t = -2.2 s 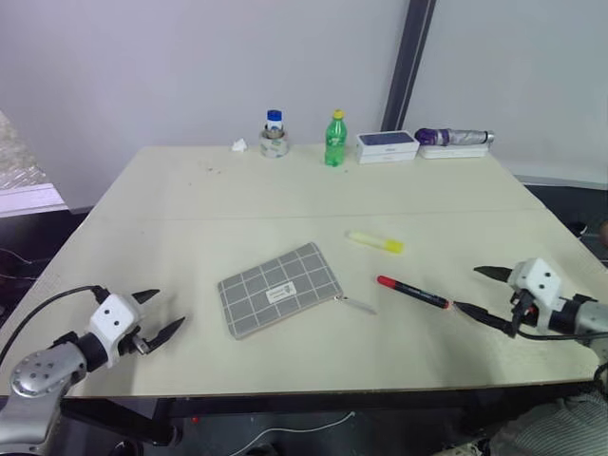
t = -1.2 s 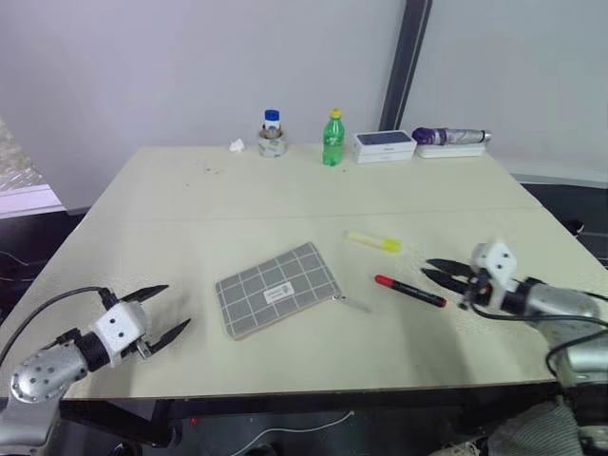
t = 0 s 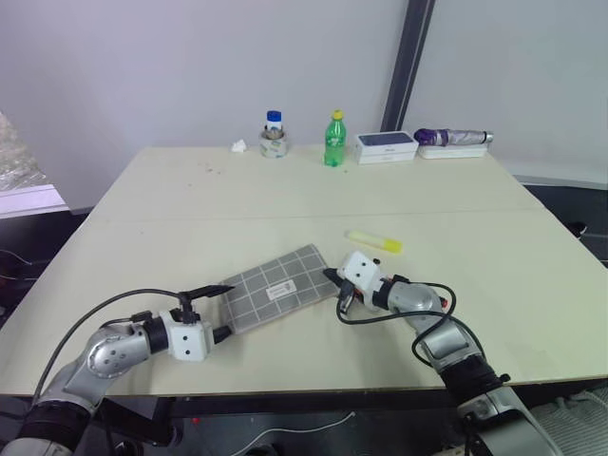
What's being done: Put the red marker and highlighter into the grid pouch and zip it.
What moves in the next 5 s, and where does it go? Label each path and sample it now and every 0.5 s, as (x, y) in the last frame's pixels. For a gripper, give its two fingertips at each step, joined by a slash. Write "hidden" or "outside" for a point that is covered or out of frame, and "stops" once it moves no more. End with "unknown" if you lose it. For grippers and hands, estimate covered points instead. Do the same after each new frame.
gray grid zipper pouch: (281, 289) (279, 285) (270, 275) (270, 270) (272, 267) (277, 265) (281, 267) (280, 265) stops
left gripper: (235, 287)/(237, 327) (250, 302)/(247, 319) (242, 297)/(239, 308) (244, 294)/(241, 305) (248, 292)/(246, 302) (254, 289)/(251, 299) (256, 287)/(254, 299) (254, 285)/(252, 296) (252, 276)/(249, 288) stops
right gripper: (323, 270)/(323, 273) (323, 272)/(322, 275) (336, 258)/(322, 285) (327, 263)/(315, 285) (312, 272)/(306, 282) (276, 292)/(274, 296) (257, 301)/(257, 316) (291, 273)/(285, 302) (367, 232)/(345, 259) (389, 232)/(372, 248) (382, 241)/(372, 252)

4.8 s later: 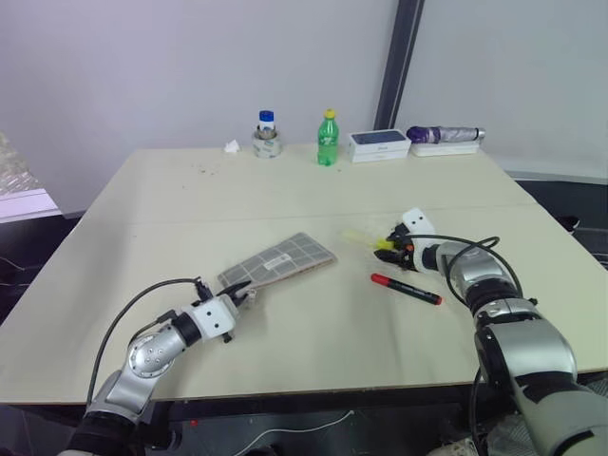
gray grid zipper pouch: (276, 262) (279, 259) (280, 256) (283, 255) (287, 257) (285, 258) (282, 260) (285, 260) (285, 260) (291, 261) (305, 267)
yellow highlighter: (369, 239) (361, 239) (354, 262) (329, 265) (298, 270) hidden hidden hidden hidden hidden hidden
red and black marker: (413, 292) (413, 292) hidden hidden hidden hidden (413, 292) (413, 292) (367, 285) (335, 277) (294, 276)
left gripper: (252, 281)/(249, 293) (255, 276)/(251, 289) (254, 273)/(251, 285) (258, 274)/(254, 286) (262, 276)/(258, 288) (255, 275)/(252, 287) (249, 273)/(246, 285) (251, 271)/(247, 282) (252, 272)/(248, 283) (258, 271)/(255, 282) (280, 276)/(274, 288)
right gripper: (385, 238)/(373, 253) (378, 245)/(370, 252) (377, 268)/(367, 279) (350, 268)/(342, 280) (325, 270)/(317, 284) (369, 272)/(355, 292) (413, 274)/(393, 300) (430, 288)/(418, 304) (389, 289)/(381, 300) (352, 279)/(346, 290) (299, 275)/(296, 280)

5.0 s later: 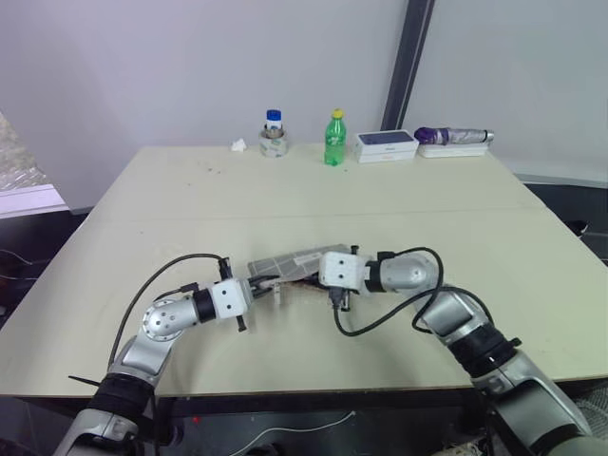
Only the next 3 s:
gray grid zipper pouch: (305, 267) (311, 263) (329, 261) (329, 261) (321, 261) (309, 262) (301, 262)
left gripper: (280, 276)/(274, 288) (279, 275)/(275, 286) (300, 264)/(295, 276) (300, 267)/(296, 277) (292, 270)/(288, 280) (277, 273)/(275, 285) (269, 273)/(268, 287)
right gripper: (299, 275)/(296, 280) (338, 228)/(326, 272) (333, 305)/(313, 334) (295, 286)/(279, 306) (321, 286)/(315, 292) (376, 273)/(369, 279) (388, 265)/(376, 278)

